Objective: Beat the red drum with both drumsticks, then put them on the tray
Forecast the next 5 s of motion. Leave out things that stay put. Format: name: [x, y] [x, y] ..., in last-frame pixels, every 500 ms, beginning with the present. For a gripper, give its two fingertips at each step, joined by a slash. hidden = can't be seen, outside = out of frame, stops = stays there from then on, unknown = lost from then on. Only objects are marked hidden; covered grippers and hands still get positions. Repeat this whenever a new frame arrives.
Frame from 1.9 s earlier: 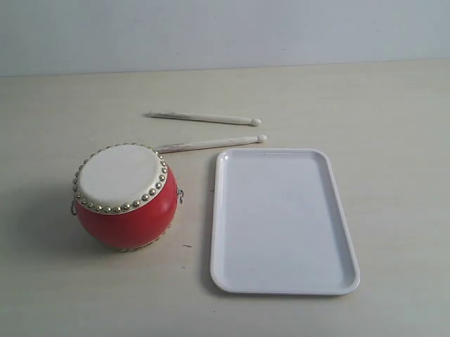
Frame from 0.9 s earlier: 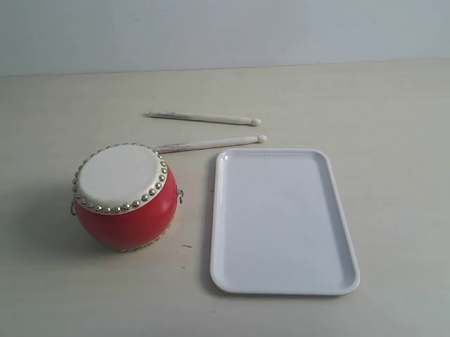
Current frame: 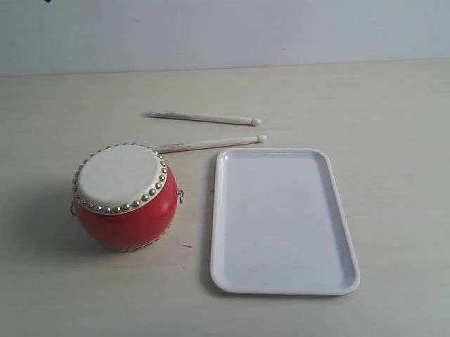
robot's left gripper: outside [130, 63]/[130, 63] [151, 93]/[151, 93] [167, 92]/[167, 95] [180, 100]/[179, 113] [176, 97]/[173, 117] [174, 99]/[172, 119] [175, 99]/[173, 120] [172, 99]/[170, 118] stops

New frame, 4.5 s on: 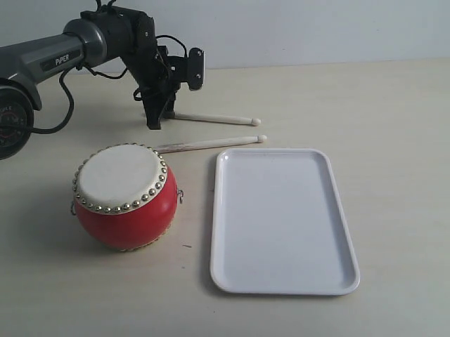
white wooden drumstick: [204, 118] [204, 118] [205, 115] [209, 103] [218, 78] [227, 53] [244, 44] [264, 39] [266, 33] [244, 24] [267, 27]
robot's left gripper: [172, 99]/[170, 118] [170, 99]/[168, 118] [167, 104]/[165, 122] [167, 111]/[165, 119] [162, 95]/[161, 103] [175, 73]/[177, 81] [188, 65]/[191, 71] [236, 80]/[240, 84] [241, 74]/[246, 77] [222, 68]/[225, 71] [250, 71]/[253, 73]
robot's right gripper: outside outside outside outside outside outside outside outside [376, 42]/[377, 42] [302, 61]/[302, 61] [288, 65]/[302, 68]

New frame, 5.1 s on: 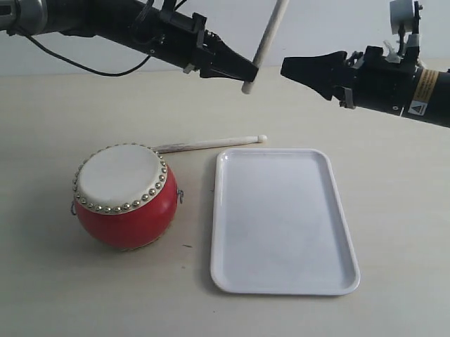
white wooden drumstick: [271, 28] [288, 44] [308, 47] [311, 45] [312, 43] [311, 44] [324, 42] [367, 46] stops
robot's left gripper: [256, 72]/[258, 74] [268, 89]/[271, 91] [289, 91]/[292, 93] [295, 87]/[298, 89] [298, 87]/[301, 89] [296, 88]/[305, 92] [285, 97]/[298, 107] [200, 68]/[218, 94] [163, 83]/[177, 112] [169, 118]/[179, 146] [179, 130]/[186, 157]
robot's right gripper: [281, 66]/[297, 70] [272, 60]/[290, 62] [273, 58]/[291, 60] [276, 58]/[288, 61] [280, 57]/[284, 58] [280, 59]/[283, 60] [295, 57]/[299, 59] [333, 63]/[337, 65] stops

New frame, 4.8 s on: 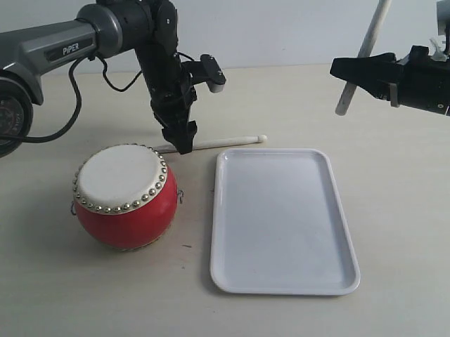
white wooden drumstick: [366, 47] [366, 47] [367, 46] [367, 47] [350, 28] [350, 2] [394, 24] [325, 73] [255, 126] [223, 194] [193, 206]
white wooden drumstick: [208, 145] [208, 145] [205, 141] [205, 98] [184, 63] [139, 49] [91, 69] [68, 134] [42, 179] [38, 215] [32, 224]
robot's left gripper: [179, 126]/[187, 153] [174, 130]/[181, 157] [174, 137]/[178, 158] [175, 119]/[177, 127] [166, 66]/[174, 72] [112, 82]/[122, 88] [72, 103]/[83, 110] [26, 158]/[36, 166] outside outside outside
robot's right gripper: [333, 65]/[336, 66] [333, 64]/[336, 66] [334, 63]/[337, 65] [335, 61]/[338, 63] [302, 70]/[307, 73] outside [435, 42]/[445, 35] [331, 103]/[340, 97] [281, 228]/[289, 219] [255, 294]/[263, 283] [204, 241]/[213, 232]

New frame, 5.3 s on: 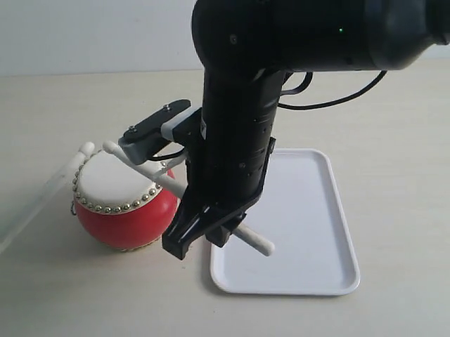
white wooden drumstick: [188, 198] [187, 183] [195, 197] [189, 155] [193, 202] [184, 168] [179, 152] [185, 209] [187, 204] [195, 103] [170, 163]
white wooden drumstick: [28, 213] [14, 159] [21, 195] [30, 216] [19, 185] [29, 218] [34, 231] [21, 188] [19, 181] [37, 237] [29, 217]
robot's left gripper: outside outside outside outside outside outside [5, 322]/[18, 329] outside outside/[11, 280] outside outside/[11, 302]
robot's right gripper: [213, 244]/[221, 234] [214, 230]/[222, 221] [222, 247]/[230, 238] [211, 179]/[221, 169] [222, 287]/[230, 278] [200, 250]/[209, 241] [190, 182]/[201, 172] [202, 291]/[210, 282] [189, 263]/[198, 254] [182, 162]/[194, 151] [180, 249]/[189, 240]

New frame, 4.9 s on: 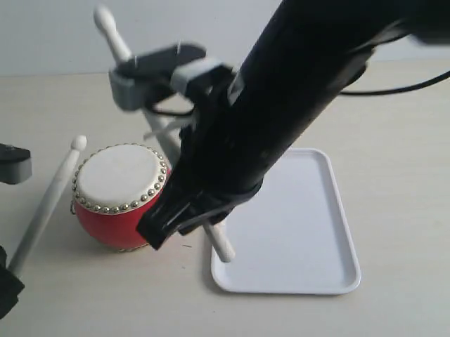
white wooden drumstick: [166, 137] [214, 193] [282, 92] [332, 18] [309, 71] [311, 140] [302, 182] [303, 193] [316, 198] [322, 209] [318, 212]
white wooden drumstick: [35, 228] [19, 199] [39, 230] [49, 230] [11, 163] [1, 168] [0, 168] stops
robot's left gripper: [1, 303]/[14, 311] outside [20, 322]/[33, 328] [37, 296]/[50, 300] [14, 222]/[28, 228] outside/[7, 224] outside/[3, 224] outside stops
robot's right gripper: [176, 229]/[186, 220] [207, 315]/[215, 307] [205, 153]/[217, 141] [273, 102]/[285, 91] [286, 137]/[298, 130] [307, 191]/[317, 190] [294, 235]/[304, 234] [294, 243]/[304, 243] [310, 248]/[321, 248] [317, 260]/[328, 259] [317, 259]/[329, 259]

